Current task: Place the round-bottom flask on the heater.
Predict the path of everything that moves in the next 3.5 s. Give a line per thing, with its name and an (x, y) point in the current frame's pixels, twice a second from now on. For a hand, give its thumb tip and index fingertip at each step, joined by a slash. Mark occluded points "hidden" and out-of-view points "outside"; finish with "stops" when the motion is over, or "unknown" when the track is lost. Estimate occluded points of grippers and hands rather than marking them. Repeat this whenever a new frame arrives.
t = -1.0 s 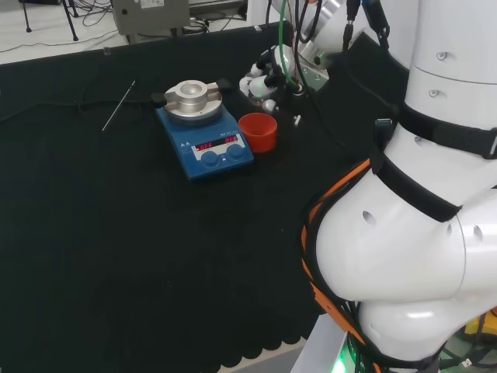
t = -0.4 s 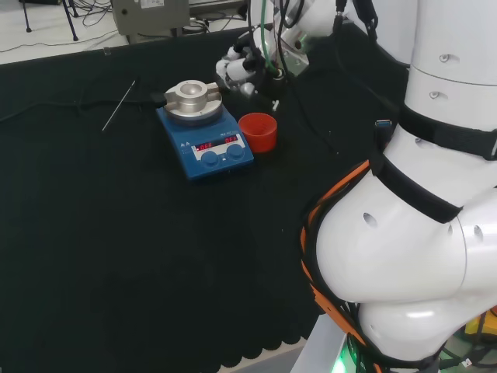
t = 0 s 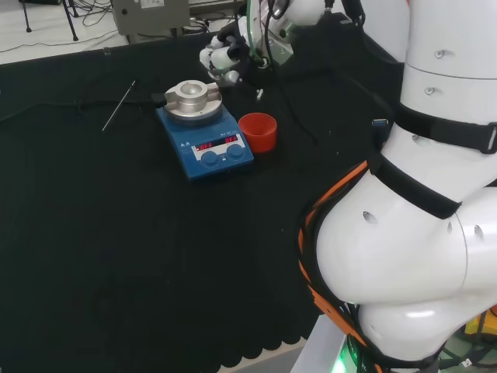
small glass round-bottom flask: (217, 70) (196, 69) (185, 82) (186, 83) (188, 85) stops
white and black robot hand: (214, 61)/(205, 60) (194, 60)/(184, 58) (181, 71)/(171, 71) (181, 73)/(172, 74) (185, 76)/(176, 77) (188, 78)/(179, 79) (192, 77)/(184, 76) (194, 75)/(185, 74)

